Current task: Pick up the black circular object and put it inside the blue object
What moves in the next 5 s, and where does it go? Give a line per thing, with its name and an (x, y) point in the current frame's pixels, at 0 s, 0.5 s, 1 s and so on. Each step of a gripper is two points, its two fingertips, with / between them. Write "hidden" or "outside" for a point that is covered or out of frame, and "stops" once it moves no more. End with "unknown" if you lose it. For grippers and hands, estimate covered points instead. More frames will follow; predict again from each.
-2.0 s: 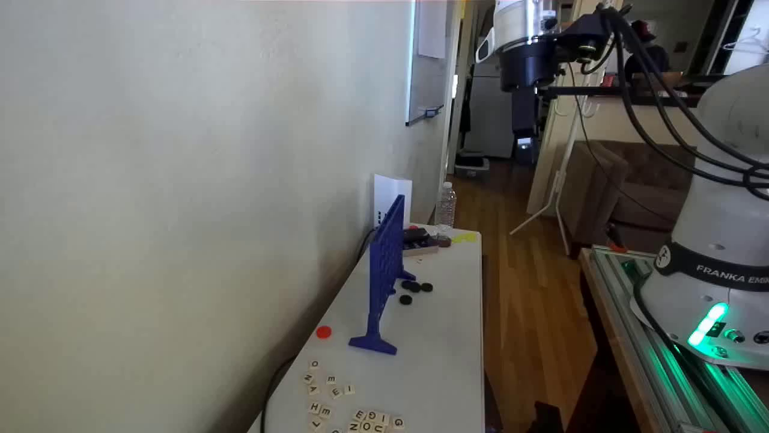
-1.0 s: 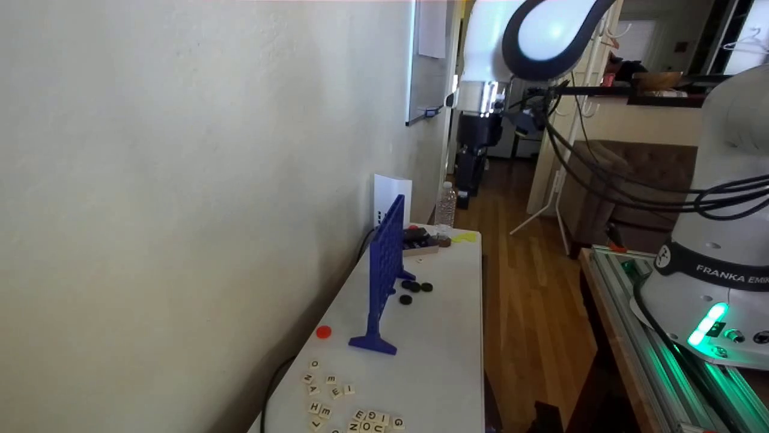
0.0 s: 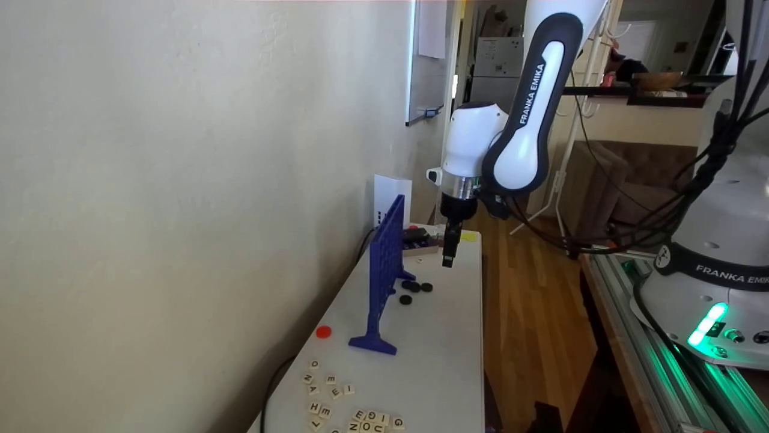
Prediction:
gripper: (450, 245)/(447, 265) (439, 256)/(435, 277) (433, 271)/(430, 292) (427, 283)/(426, 296) (426, 286)/(424, 298) (425, 288)/(424, 295) (425, 290)/(424, 292) (435, 282)/(434, 284) (438, 273)/(437, 276) (439, 268)/(433, 282) (434, 270)/(427, 293)

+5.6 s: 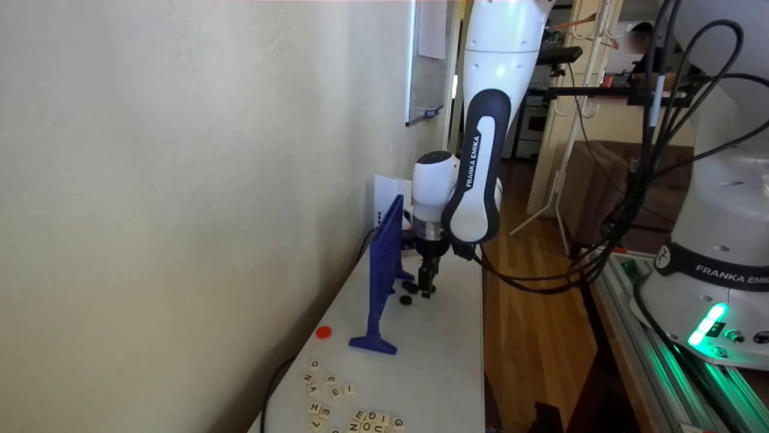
black game disc: (429, 287) (429, 287) (429, 287) (429, 287) (428, 290) (432, 288) (446, 280) (442, 240) (419, 200) (410, 186) (403, 176)
gripper: (433, 273)/(426, 295) (435, 274)/(428, 296) (432, 274)/(423, 295) (431, 283)/(421, 299) (427, 286)/(422, 293) (428, 287)/(424, 294) (447, 277)/(442, 283) (447, 239)/(441, 242) (417, 195)/(414, 198) (411, 190)/(409, 192) (394, 164)/(392, 166)

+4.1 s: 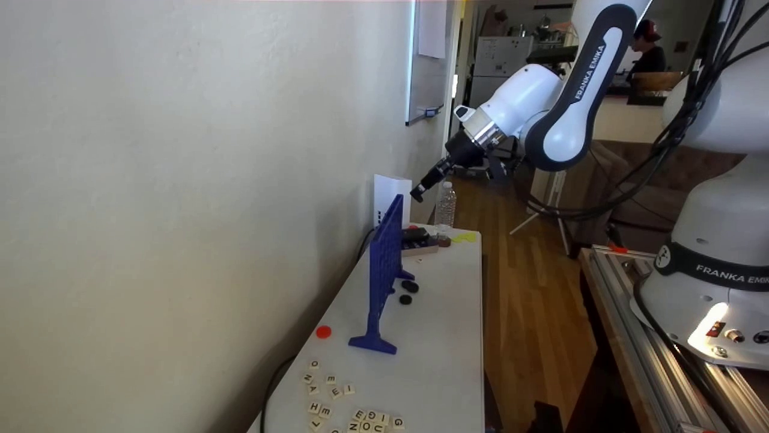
black game disc: (416, 195) (409, 185) (402, 174) (396, 166) (396, 166) (397, 167) (398, 175) (400, 184) stops
gripper: (416, 194)/(413, 196) (407, 186)/(405, 188) (395, 164)/(393, 166) (396, 164)/(393, 166) (396, 164)/(393, 166) (396, 164)/(393, 166) (399, 165)/(396, 167) (402, 176)/(400, 178) (401, 187)/(400, 189) stops

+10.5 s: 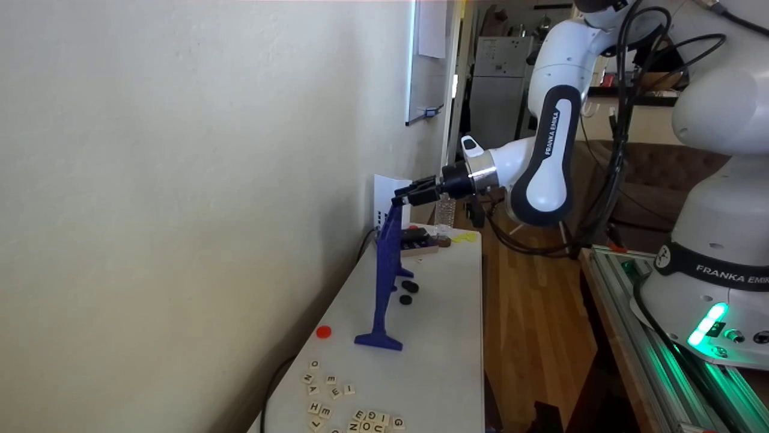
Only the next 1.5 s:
gripper: (396, 196)/(393, 203) (402, 191)/(398, 200) (401, 169)/(399, 170) (407, 172)/(404, 177)

